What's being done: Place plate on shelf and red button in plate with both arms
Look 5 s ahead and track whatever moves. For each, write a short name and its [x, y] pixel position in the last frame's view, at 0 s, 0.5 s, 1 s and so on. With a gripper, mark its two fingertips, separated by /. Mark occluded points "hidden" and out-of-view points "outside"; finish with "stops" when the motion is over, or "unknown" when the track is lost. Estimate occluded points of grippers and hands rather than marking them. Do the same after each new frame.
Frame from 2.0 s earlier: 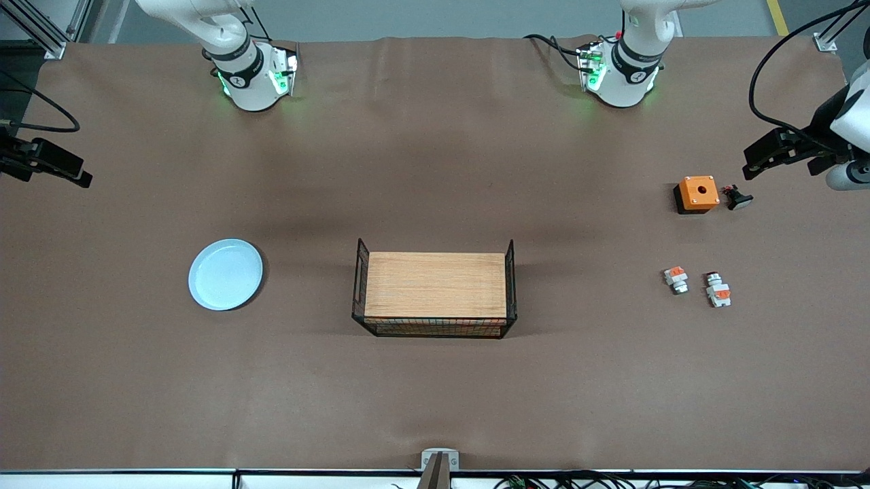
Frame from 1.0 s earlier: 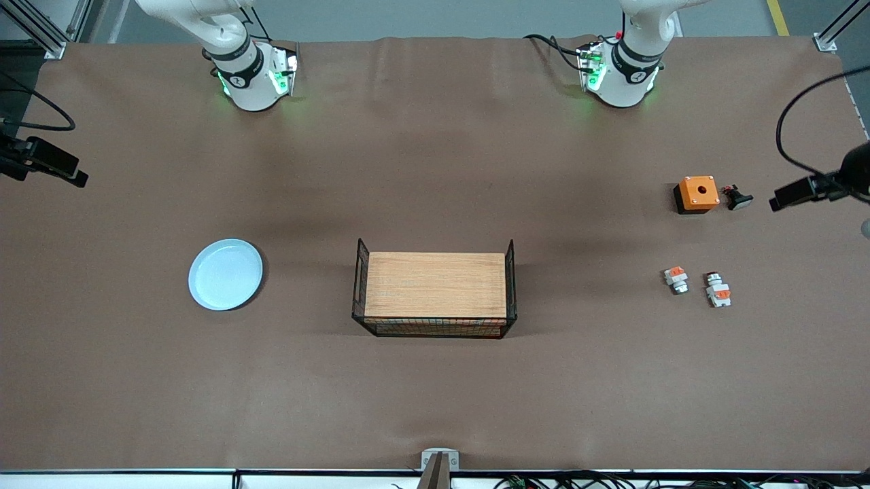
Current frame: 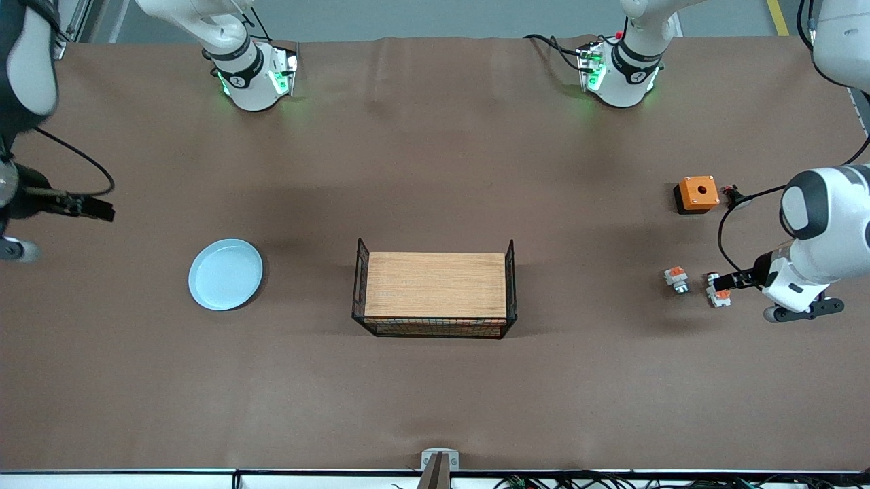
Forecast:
light blue plate: [226, 274] [226, 274] [226, 274] [226, 274] [226, 274] [227, 273] [232, 263] [244, 221] [255, 179] [304, 175] [375, 194]
red button with white and orange body: [718, 289] [718, 289] [718, 288] [722, 284] [725, 279] [726, 275] [722, 273] [722, 270] stops
robot's left gripper: [718, 287]/[755, 280] [709, 290]/[740, 282] [704, 296]/[730, 289] [715, 292]/[729, 289] [717, 280]/[735, 278] [710, 273]/[729, 272] [707, 271]/[728, 269] stops
robot's right gripper: [56, 208]/[110, 216] [110, 258]/[154, 263] [142, 266]/[180, 268] [174, 268]/[207, 268] [185, 268]/[202, 269] [194, 270]/[196, 270] [195, 265]/[196, 265] [177, 233]/[178, 233] [188, 161]/[189, 161] [294, 117]/[295, 118] [378, 136]/[379, 137]

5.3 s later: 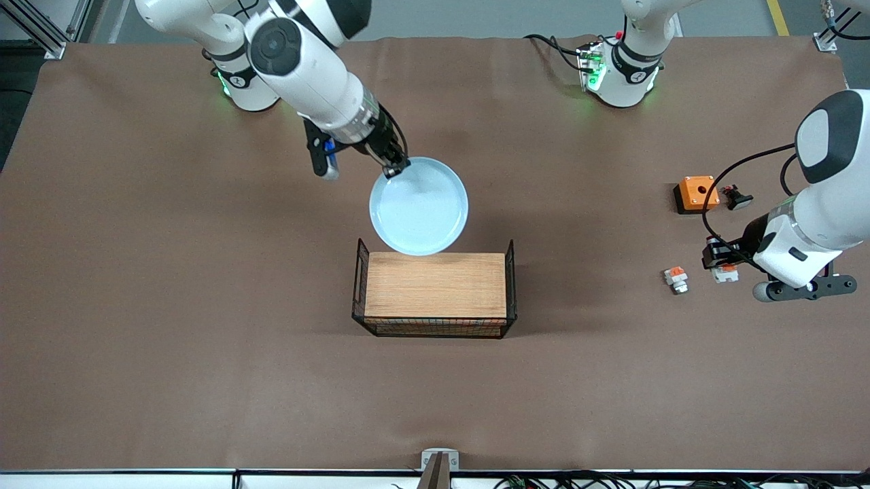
light blue plate: [419, 205] [421, 227] [424, 249] [426, 268] stops
red button with white and orange body: [722, 265] [699, 261] [677, 257] [648, 253] [590, 246] [530, 241] [470, 245] [459, 253] [449, 262] [442, 268] [442, 268]
robot's left gripper: [706, 264]/[727, 262] [702, 264]/[723, 262] [677, 263]/[697, 260] [634, 256]/[653, 250] [587, 244]/[605, 236] [521, 250]/[536, 238] [451, 256]/[465, 245] [431, 271]/[444, 261] [434, 283]/[463, 257] [536, 268]/[575, 242] [687, 241]/[733, 219]
robot's right gripper: [405, 161]/[405, 162] [420, 195]/[420, 196] [412, 217]/[412, 218] [414, 229]/[414, 230] [412, 230]/[416, 241] [400, 208]/[416, 245] [344, 140]/[378, 171] [232, 117]/[277, 136] [140, 128]/[188, 134] [83, 143]/[133, 143] [46, 138]/[101, 139]

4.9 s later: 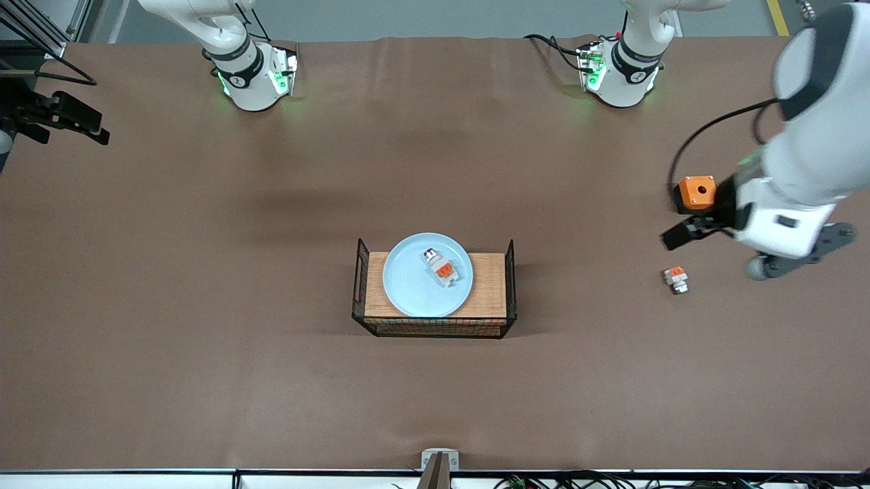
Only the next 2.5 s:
robot's left gripper: [668, 244]/[715, 222] [747, 209]/[800, 192] [751, 179]/[806, 165] [731, 179]/[789, 173] [727, 172]/[786, 166] [723, 171]/[781, 166]
robot's right gripper: [50, 138]/[106, 139] [16, 150]/[76, 151] [16, 171]/[76, 172] [28, 179]/[86, 180] [22, 179]/[81, 179] [21, 178]/[80, 179]

